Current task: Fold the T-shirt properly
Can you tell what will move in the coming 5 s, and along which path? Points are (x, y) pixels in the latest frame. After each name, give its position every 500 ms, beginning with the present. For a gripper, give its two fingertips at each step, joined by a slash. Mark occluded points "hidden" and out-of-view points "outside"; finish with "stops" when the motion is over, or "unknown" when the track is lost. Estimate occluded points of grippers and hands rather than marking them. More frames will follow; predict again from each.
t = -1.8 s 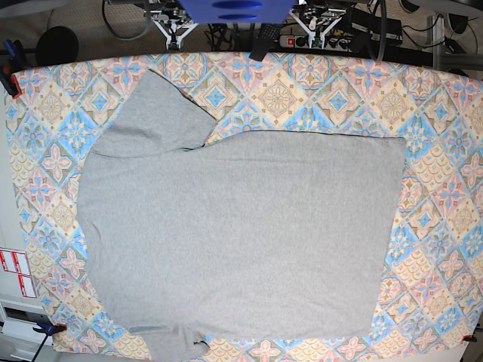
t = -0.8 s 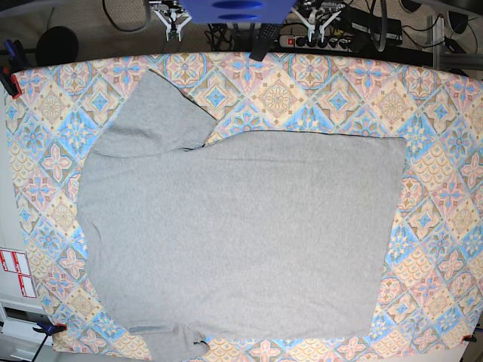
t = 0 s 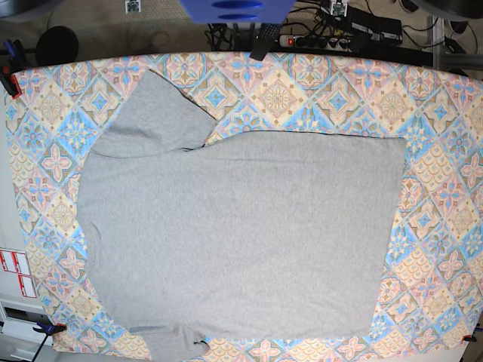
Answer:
robot's left gripper: outside (337, 17)/(335, 16) (355, 72)/(354, 72) (395, 110)/(386, 118) (389, 128)/(383, 139) (379, 142)/(375, 155) (361, 148)/(360, 149) (362, 138)/(361, 139) stops
robot's right gripper: outside (108, 3)/(108, 3) (96, 50)/(96, 50) (120, 70)/(120, 70) (124, 75)/(123, 75) (123, 76)/(123, 76) (124, 72)/(124, 72) (131, 91)/(116, 91) (148, 108)/(127, 105) (151, 100)/(131, 95) (153, 98)/(150, 98)

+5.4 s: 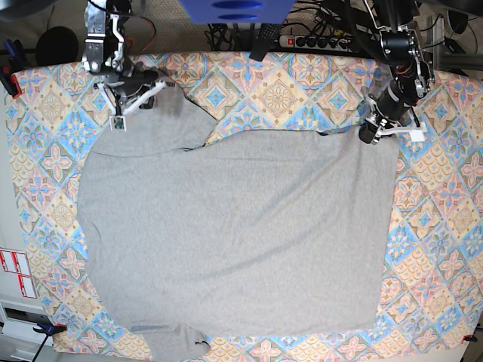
grey T-shirt: (229, 225) (237, 211) (239, 208) (239, 208) (239, 206) (239, 204) (238, 200) (236, 190) (235, 197) (235, 216) (236, 222)
robot's left gripper: (363, 130)/(362, 131) (370, 110)/(369, 110) (369, 110)/(369, 111) (369, 110)/(369, 111) (369, 110)/(369, 111) (370, 109)/(369, 110) (372, 98)/(371, 99) (374, 95)/(373, 95) (378, 139)/(377, 139) (374, 172)/(374, 172) (368, 194)/(367, 195)
robot's right gripper: (155, 93)/(154, 93) (139, 78)/(138, 78) (153, 77)/(129, 74) (155, 89)/(138, 83) (154, 86)/(144, 83) (153, 80)/(153, 80) (133, 68)/(132, 68) (113, 53)/(112, 53) (113, 113)/(113, 113) (118, 153)/(118, 153) (121, 192)/(120, 192)

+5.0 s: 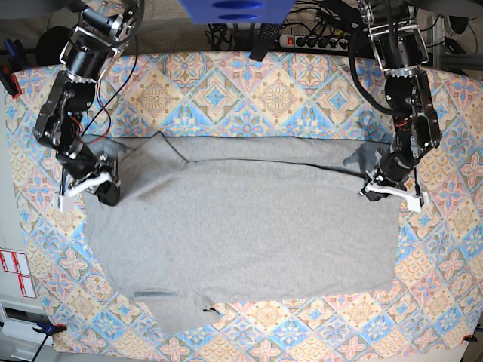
grey T-shirt: (236, 222) (236, 222) (236, 222) (236, 222) (236, 222) (236, 222) (236, 222) (236, 220) (234, 213) (226, 176) (223, 161)
robot's left gripper: (368, 194)/(367, 195) (369, 196)/(368, 197) (381, 172)/(371, 181) (380, 150)/(371, 159) (380, 144)/(374, 155) (373, 158)/(372, 159) (373, 157)/(372, 158) (372, 156)/(372, 157) (374, 142)/(374, 143) (376, 108)/(376, 109) (376, 93)/(376, 94)
robot's right gripper: (121, 192)/(120, 192) (130, 203)/(129, 203) (131, 203)/(125, 200) (119, 166)/(112, 164) (119, 157)/(113, 155) (120, 148)/(113, 146) (114, 139)/(105, 134) (123, 161)/(115, 155) (113, 142)/(112, 141) (101, 96)/(100, 96) (96, 79)/(95, 79)

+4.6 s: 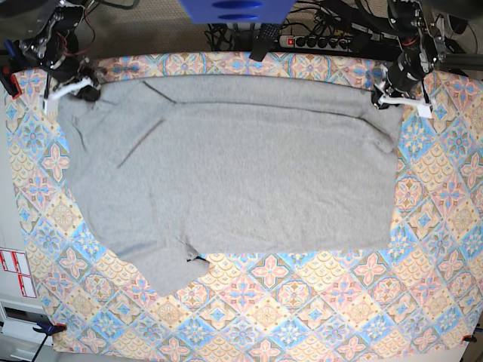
grey T-shirt: (225, 168) (223, 159) (223, 157) (223, 157) (223, 157) (223, 157) (223, 157) (223, 157) (223, 156) stops
robot's left gripper: (376, 101)/(376, 102) (376, 91)/(375, 91) (382, 76)/(373, 86) (404, 106)/(393, 116) (431, 172)/(419, 182) (417, 216)/(403, 225) (405, 206)/(391, 214) (387, 206)/(373, 213) (383, 204)/(382, 204) (393, 195)/(392, 196) (395, 195)/(394, 195)
robot's right gripper: (99, 86)/(98, 86) (96, 80)/(93, 78) (80, 69)/(73, 64) (60, 88)/(53, 84) (75, 143)/(67, 140) (97, 180)/(87, 180) (104, 176)/(94, 175) (107, 175)/(97, 174) (107, 175)/(97, 174) (119, 192)/(109, 192) (114, 205)/(105, 206)

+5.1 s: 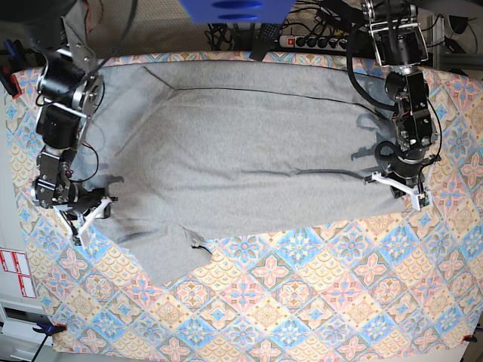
robot's right gripper: (110, 205)/(100, 205) (106, 205)/(91, 205) (113, 199)/(99, 198) (97, 195)/(83, 195) (104, 199)/(89, 198) (110, 193)/(98, 194) (107, 189)/(107, 189) (85, 166)/(84, 166) (79, 206)/(62, 208) (107, 184)/(91, 187) (104, 189)/(93, 191)

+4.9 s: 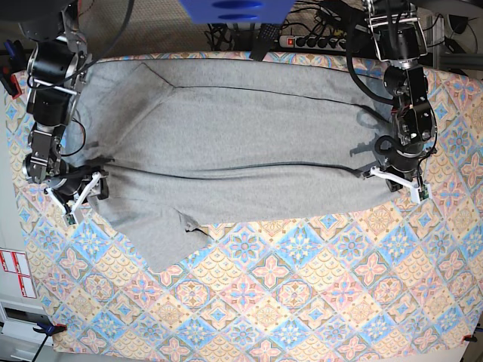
grey T-shirt: (221, 145) (221, 145) (221, 142) (221, 130) (221, 118) (221, 113) stops
robot's left gripper: (391, 186)/(389, 186) (391, 186)/(389, 186) (395, 185)/(394, 186) (413, 193)/(412, 193) (413, 162)/(411, 162) (408, 134)/(407, 134) (392, 116)/(385, 117) (401, 129)/(389, 132) (405, 133)/(388, 136) stops
robot's right gripper: (106, 188)/(90, 191) (99, 194)/(97, 194) (86, 205)/(85, 205) (64, 184)/(63, 184) (53, 156)/(52, 156) (57, 145)/(56, 145) (73, 145)/(64, 148) (81, 171)/(70, 176) (121, 182)/(111, 187) (131, 175)/(121, 179) (139, 176)/(123, 183)

